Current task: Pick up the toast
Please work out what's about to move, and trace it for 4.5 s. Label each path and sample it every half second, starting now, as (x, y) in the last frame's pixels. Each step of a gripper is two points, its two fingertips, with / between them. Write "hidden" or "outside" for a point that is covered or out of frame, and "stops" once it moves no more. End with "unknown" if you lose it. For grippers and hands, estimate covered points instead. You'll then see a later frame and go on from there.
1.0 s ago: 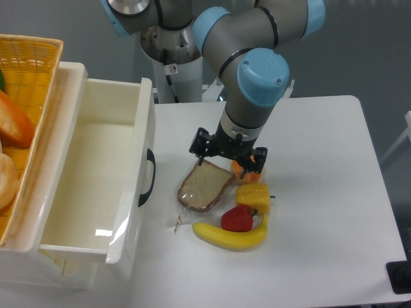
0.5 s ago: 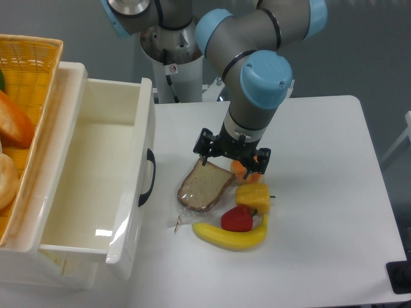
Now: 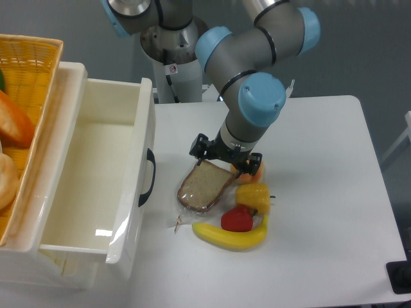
toast slice in clear plastic bag: (205, 186) (205, 186) (205, 186) (205, 186) (205, 186) (205, 186) (203, 187) (203, 188) (211, 184) (223, 174)
gripper: (235, 175)/(201, 163) (231, 181)/(198, 170) (231, 194)/(199, 181) (232, 202)/(202, 188) (231, 205)/(202, 190) (229, 203)/(201, 189) (215, 198)/(212, 196) (215, 197)/(215, 197) (220, 188)/(220, 188) (241, 174)/(241, 174)

